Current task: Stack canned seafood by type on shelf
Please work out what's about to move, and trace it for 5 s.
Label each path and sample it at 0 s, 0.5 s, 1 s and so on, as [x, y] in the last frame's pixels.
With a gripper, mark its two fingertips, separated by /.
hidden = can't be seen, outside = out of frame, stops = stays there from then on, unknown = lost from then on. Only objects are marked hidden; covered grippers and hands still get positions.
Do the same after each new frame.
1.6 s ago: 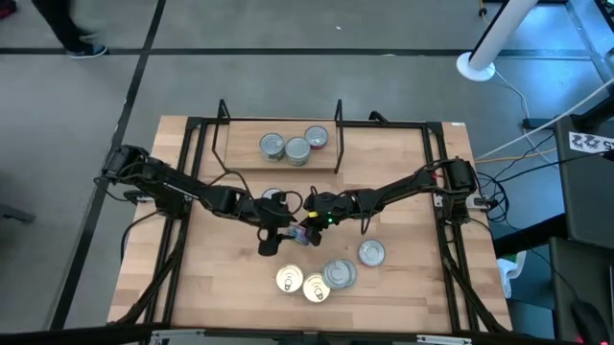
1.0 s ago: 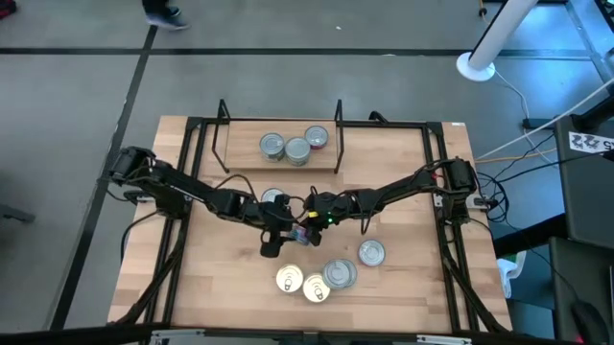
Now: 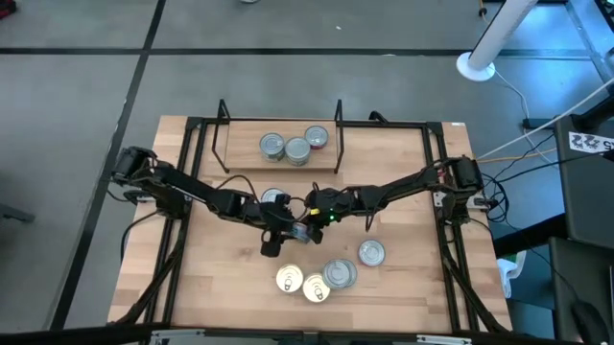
gold-lid can with blue and pink label: [300, 232] [279, 201] [258, 171] [246, 152] stops
robot's left gripper: [300, 224]/[297, 236] [273, 178]/[273, 190] [244, 156]/[245, 166] [244, 147]/[247, 157] [245, 149]/[248, 162] [248, 155]/[255, 170] [258, 149]/[266, 164] [272, 169]/[283, 178] [255, 192]/[266, 196] [256, 202]/[264, 202] [258, 202]/[264, 202]
robot's right gripper: [300, 225]/[300, 225] [313, 209]/[313, 209] [316, 205]/[316, 205] [315, 204]/[315, 204] [315, 204]/[315, 204] [315, 204]/[315, 204] [315, 204]/[315, 204] [315, 201]/[315, 200] [312, 200]/[317, 191] [305, 206]/[310, 198] [303, 206]/[307, 199]

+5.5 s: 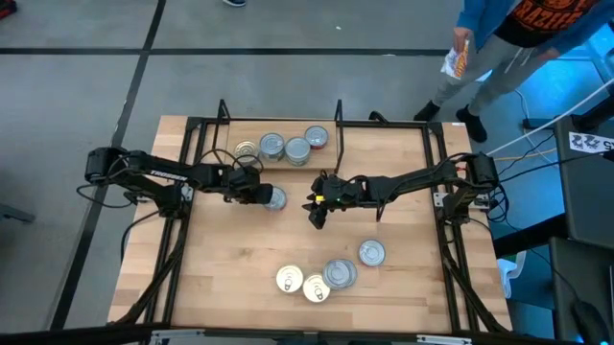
red-label can: [274, 198] [277, 202] [286, 199] [296, 194] [303, 161] [308, 118] [317, 118] [316, 125] [315, 129] stops
robot's left gripper: [262, 201]/[263, 201] [266, 200]/[266, 200] [276, 195]/[277, 195] [285, 192]/[285, 192] [298, 167]/[298, 167] [293, 117]/[293, 117] [306, 117]/[306, 117] [305, 122]/[305, 122] [303, 125]/[303, 125] stops
robot's right gripper: [303, 206]/[307, 198] [303, 206]/[308, 199] [303, 206]/[308, 199] [304, 206]/[307, 199] [326, 190]/[329, 181] [333, 185]/[337, 176] [333, 185]/[337, 175] [334, 180]/[338, 171] stops

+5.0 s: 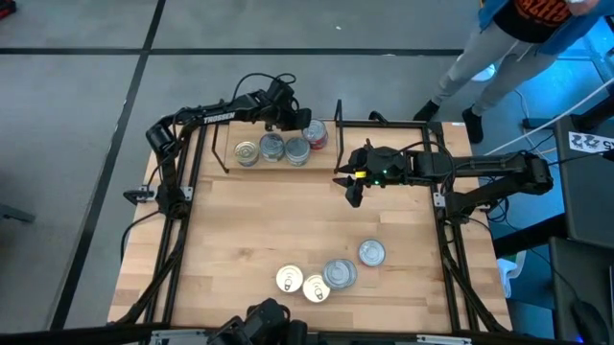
robot's left gripper: [303, 129]/[303, 129] [305, 126]/[305, 126] [303, 126]/[306, 126] [304, 114]/[307, 114] [311, 112]/[313, 113] [329, 168]/[329, 172] [326, 219]/[323, 229] [326, 250]/[319, 258] [326, 263]/[319, 269] stops
robot's right gripper: [334, 179]/[338, 170] [334, 179]/[338, 170] [334, 179]/[338, 170] [336, 181]/[340, 172] [346, 196]/[349, 186] [357, 224]/[358, 213] [357, 225]/[359, 215] [356, 225]/[359, 215] [363, 245]/[363, 234] [369, 256]/[368, 243] [369, 255]/[367, 242]

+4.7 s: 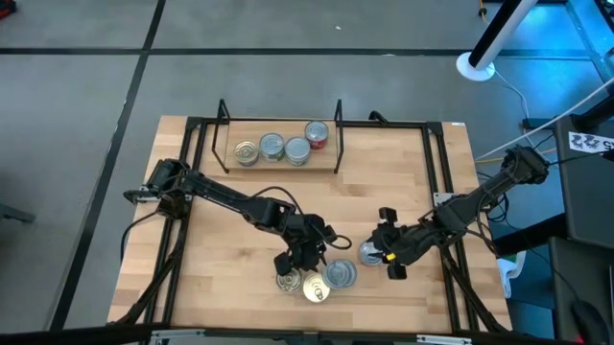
silver can: [338, 273] [338, 273] [338, 273] [340, 270] [340, 268] [340, 265] [342, 263] [344, 261] stops
robot's left gripper: [325, 266]/[317, 271] [326, 263]/[318, 268] [329, 276]/[321, 280] [331, 273]/[324, 277] [329, 272]/[327, 272] [328, 272]/[328, 272] [334, 272]/[334, 272] [338, 269]/[338, 269] stops
robot's right gripper: [369, 255]/[367, 242] [369, 255]/[367, 242] [359, 273]/[357, 261] [355, 284]/[354, 271] [357, 280]/[356, 268] [362, 285]/[360, 273] [359, 279]/[356, 267] [361, 283]/[358, 271] [370, 293]/[366, 282] [374, 296]/[372, 284] [380, 301]/[378, 290]

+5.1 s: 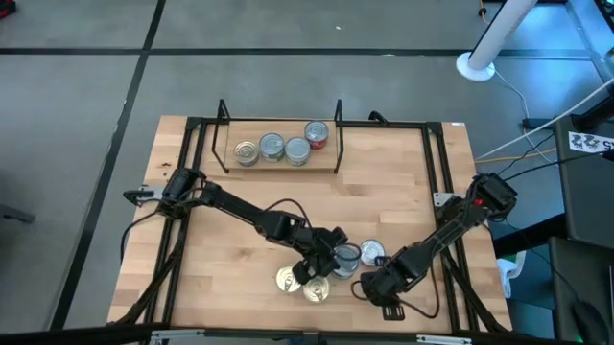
robot's right gripper: [382, 303]/[381, 292] [384, 306]/[383, 295] [388, 311]/[386, 298] [385, 307]/[383, 293] [376, 301]/[373, 278] [359, 280]/[360, 259] [353, 281]/[353, 261] [349, 279]/[350, 260] stops

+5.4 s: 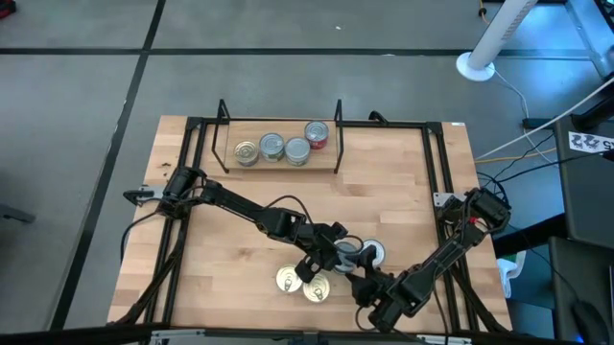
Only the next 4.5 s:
silver can: [346, 254] [346, 254] [346, 254] [346, 254] [345, 254] [343, 246] [330, 214] [314, 177] [302, 153] [300, 148]
robot's left gripper: [341, 264]/[341, 264] [340, 264]/[340, 264] [340, 264]/[340, 264] [341, 264]/[341, 264] [341, 264]/[341, 264] [345, 247]/[342, 254] [315, 208]/[314, 212] [285, 173]/[285, 173] [280, 150]/[280, 150] [290, 147]/[291, 147]
robot's right gripper: [346, 273]/[345, 256] [344, 273]/[344, 256] [344, 270]/[344, 254] [345, 267]/[344, 252] [345, 263]/[345, 256] [345, 258]/[345, 251] [334, 233]/[334, 227] [316, 187]/[315, 181] [304, 160]/[303, 153] [302, 157]/[301, 149]

